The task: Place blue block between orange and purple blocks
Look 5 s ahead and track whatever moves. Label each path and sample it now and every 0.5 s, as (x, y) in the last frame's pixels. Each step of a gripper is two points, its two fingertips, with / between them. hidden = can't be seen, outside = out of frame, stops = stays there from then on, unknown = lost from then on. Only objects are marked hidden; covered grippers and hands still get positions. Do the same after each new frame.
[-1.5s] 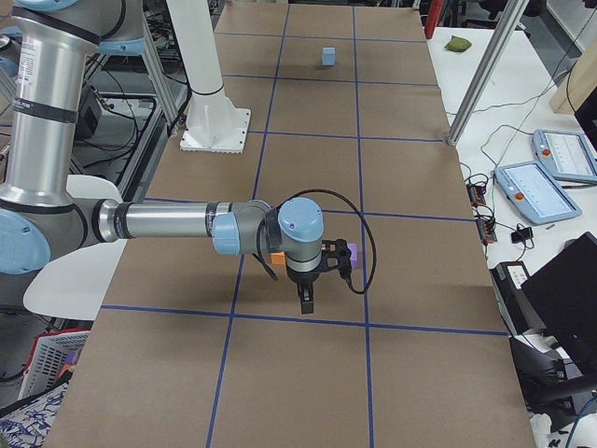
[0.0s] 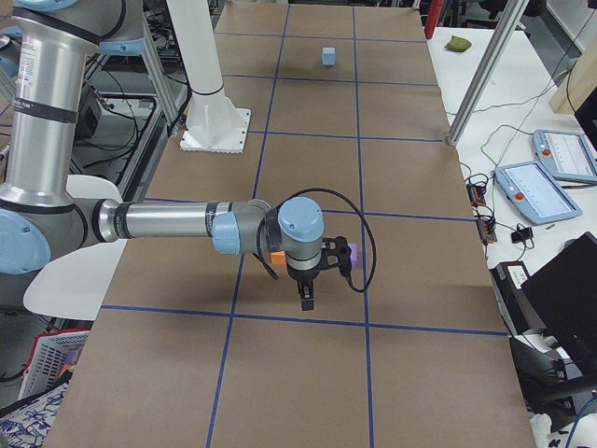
light blue block: (328, 57) (328, 57) (328, 57) (328, 57) (328, 57) (329, 57) (330, 58) (330, 63) (325, 84) (320, 106) (317, 118)
robot's left gripper: outside/(335, 2) (344, 2)/(340, 7) (340, 20)/(336, 25) (334, 40)/(333, 46) (330, 49)/(330, 57) (327, 54)/(327, 63) (326, 58)/(326, 65) (330, 60)/(329, 65) (331, 70)/(330, 75) (316, 102)/(316, 109) (313, 121)/(312, 129)

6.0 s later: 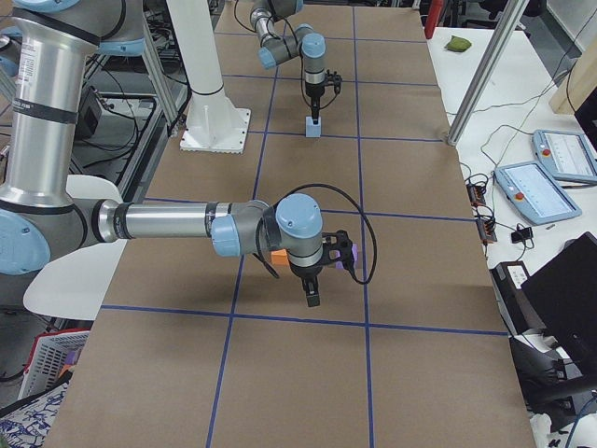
light blue block: (313, 127) hidden hidden hidden (313, 127) (313, 127) (313, 127) (313, 127) (318, 128) (326, 130) (333, 132)
robot's left gripper: (316, 112)/(315, 125) (325, 81)/(322, 92) (339, 41)/(333, 51) (348, 1)/(341, 10) outside outside stops
robot's right gripper: (307, 268)/(314, 299) (317, 234)/(323, 264) (330, 184)/(332, 210) (329, 141)/(329, 164) (323, 112)/(321, 130) (322, 105)/(322, 119) (317, 111)/(317, 124) (313, 118)/(313, 131) (311, 122)/(310, 134) (315, 123)/(315, 132) (329, 129)/(330, 138)

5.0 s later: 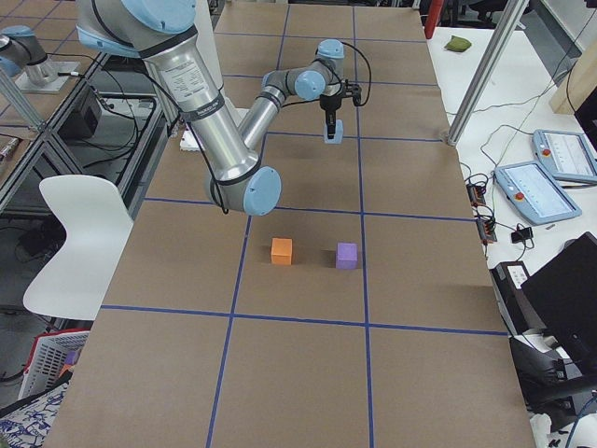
light blue block: (333, 132) (331, 173) (328, 215) (324, 246) (315, 252) stops
robot's right gripper: (329, 129)/(330, 139) (335, 171)/(337, 183) (324, 222)/(324, 236) (322, 241)/(320, 255) (312, 246)/(311, 260) (311, 237)/(310, 260) (312, 244)/(314, 270) (305, 255)/(311, 285) (300, 256)/(304, 288) stops

